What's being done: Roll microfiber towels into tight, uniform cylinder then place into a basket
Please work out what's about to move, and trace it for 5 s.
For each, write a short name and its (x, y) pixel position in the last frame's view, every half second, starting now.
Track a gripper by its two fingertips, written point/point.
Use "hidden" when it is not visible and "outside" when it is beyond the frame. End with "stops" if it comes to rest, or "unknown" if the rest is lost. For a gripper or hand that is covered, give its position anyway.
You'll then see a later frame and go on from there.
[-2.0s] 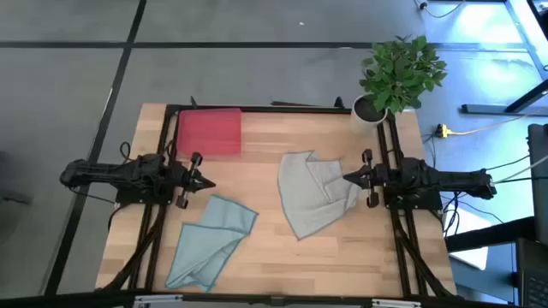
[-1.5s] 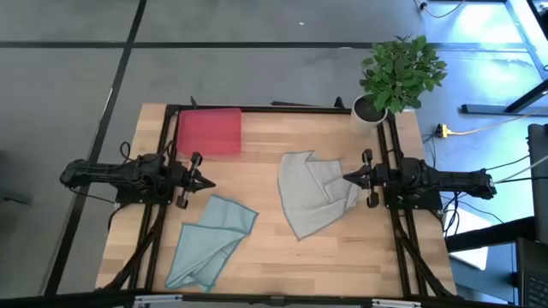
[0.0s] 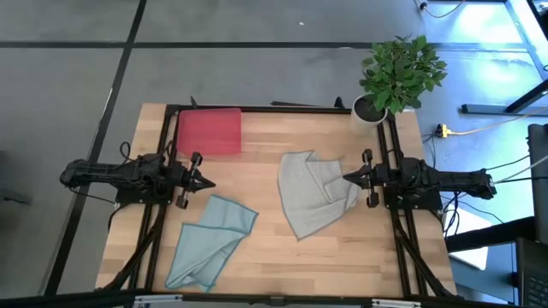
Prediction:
robot's left gripper: (216, 186)/(216, 186) (216, 186)/(216, 186) (214, 176)/(214, 176) (213, 170)/(213, 170) (215, 169)/(215, 169) (217, 171)/(217, 171) (215, 197)/(215, 197) (210, 208)/(210, 208) stops
robot's right gripper: (343, 178)/(343, 177) (343, 178)/(343, 177) (343, 178)/(343, 177) (344, 177)/(343, 176) (344, 177)/(344, 176) (344, 177)/(344, 176) (344, 177)/(344, 176) (344, 177)/(344, 176) (345, 175)/(345, 175) (344, 168)/(344, 168) (320, 168)/(320, 168)

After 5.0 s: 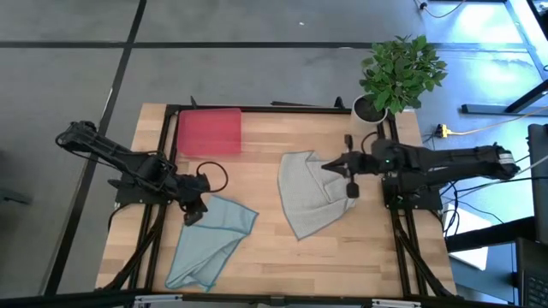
light blue microfiber towel: (208, 242) (208, 242) (208, 242) (208, 242) (208, 242) (208, 242) (208, 242) (210, 242) (212, 239) (217, 233) (220, 228)
robot's left gripper: (208, 211)/(208, 211) (200, 207)/(202, 209) (190, 211)/(194, 214) (188, 218)/(192, 221) (185, 221)/(188, 224) (184, 221)/(188, 225) (186, 225)/(189, 228) (188, 227)/(188, 227) (198, 219)/(198, 219) (203, 193)/(203, 193) (205, 184)/(205, 184)
robot's right gripper: (320, 168)/(320, 168) (313, 167)/(313, 167) (313, 167)/(313, 167) (313, 167)/(313, 167) (314, 167)/(314, 167) (314, 168)/(314, 167) (314, 168)/(314, 167) (314, 168)/(314, 167) (313, 167)/(313, 166) (302, 177)/(301, 171) (283, 196)/(281, 191)

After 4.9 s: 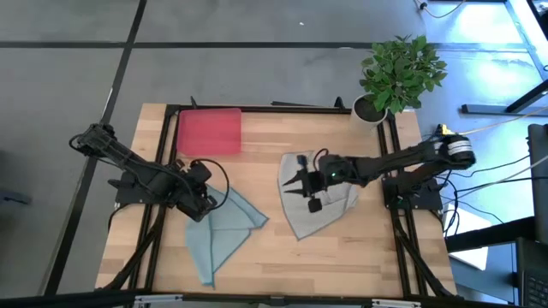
light blue microfiber towel: (220, 228) (220, 228) (220, 228) (220, 228) (220, 228) (220, 228) (220, 228) (220, 228) (221, 226) (241, 212) (249, 178)
robot's left gripper: (205, 184)/(205, 184) (205, 184)/(205, 184) (206, 184)/(206, 184) (208, 184)/(208, 184) (208, 183)/(208, 183) (208, 183)/(208, 183) (208, 183)/(208, 183) (208, 183)/(208, 183) (208, 184)/(208, 184) (216, 174)/(216, 174) (212, 143)/(212, 143)
robot's right gripper: (284, 194)/(282, 188) (279, 207)/(277, 202) (270, 221)/(267, 216) (270, 225)/(267, 220) (267, 225)/(265, 219) (268, 224)/(266, 219) (267, 223)/(265, 218) (267, 217)/(266, 216) (268, 207)/(268, 206) (281, 180)/(281, 180) (298, 142)/(298, 142)

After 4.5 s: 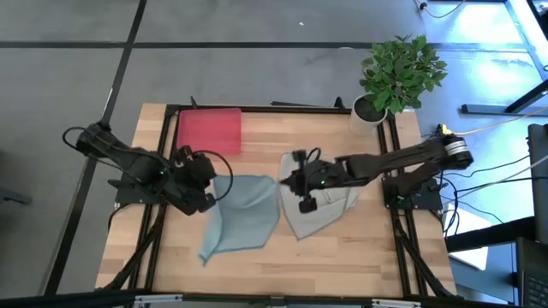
light blue microfiber towel: (241, 212) (249, 178) (258, 144) (265, 123) (269, 127) (266, 124) (261, 130) (259, 152) (253, 141) (252, 154) (254, 142)
robot's left gripper: (216, 174)/(216, 174) (212, 143)/(212, 143) (204, 112)/(204, 112) (212, 95)/(212, 95) (220, 108)/(220, 108) (212, 95)/(212, 95) (214, 127)/(214, 127) (209, 116)/(209, 116) (204, 115)/(204, 115) (206, 145)/(206, 145) (206, 115)/(206, 115)
robot's right gripper: (281, 180)/(281, 180) (298, 142)/(298, 142) (311, 109)/(311, 109) (321, 81)/(321, 81) (322, 90)/(322, 90) (327, 80)/(327, 80) (327, 116)/(327, 116) (316, 122)/(316, 122) (299, 120)/(299, 120) (301, 143)/(301, 143) (312, 106)/(312, 106)

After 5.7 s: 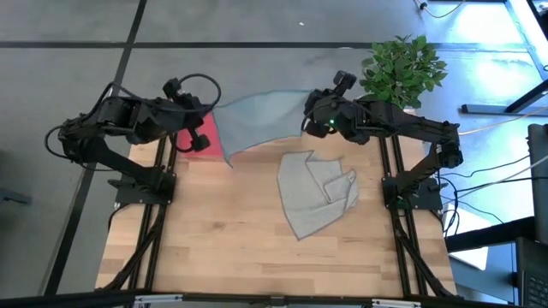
light blue microfiber towel: (259, 121) (260, 146) (264, 171) (260, 186) (257, 196) (255, 199) (254, 193) (254, 187) (254, 182) stops
robot's left gripper: (214, 109)/(214, 109) (217, 140)/(217, 140) (221, 176)/(221, 176) (221, 214)/(221, 214) (215, 239)/(215, 239) (210, 252)/(210, 252) (211, 217)/(211, 217) (211, 198)/(211, 198) (211, 183)/(211, 183) (209, 176)/(209, 176) (208, 172)/(210, 173)
robot's right gripper: (315, 93)/(315, 93) (320, 124)/(320, 124) (318, 165)/(318, 165) (310, 197)/(310, 197) (305, 218)/(305, 218) (306, 228)/(306, 228) (297, 194)/(297, 194) (296, 169)/(296, 169) (297, 157)/(297, 157) (296, 153)/(296, 153) (292, 153)/(294, 149)

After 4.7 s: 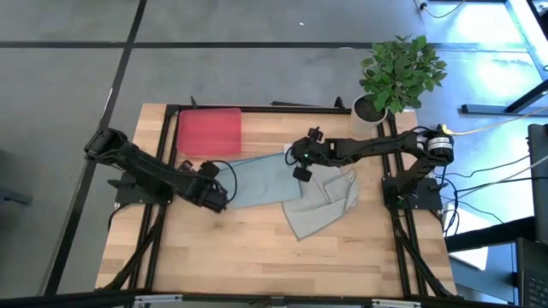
light blue microfiber towel: (254, 181) (254, 181) (254, 181) (253, 182) (250, 187) (248, 193) (247, 198) stops
gray microfiber towel: (314, 192) (314, 192) (314, 192) (314, 192) (314, 192) (314, 184) (315, 171) (315, 163) stops
robot's left gripper: (209, 175)/(209, 175) (207, 170)/(210, 172) (221, 180)/(224, 182) (212, 190)/(216, 192) (209, 204)/(212, 207) (213, 226)/(215, 229) (216, 232)/(218, 235) (221, 230)/(222, 233) (210, 209)/(212, 212) (216, 222)/(218, 225) (224, 232)/(226, 235)
robot's right gripper: (295, 154)/(296, 152) (291, 152)/(293, 146) (285, 190)/(286, 183) (288, 206)/(288, 199) (301, 212)/(301, 205) (305, 197)/(307, 190) (306, 171)/(309, 165) (296, 164)/(298, 157) (274, 207)/(274, 200) (273, 207)/(273, 200) (268, 189)/(269, 183)

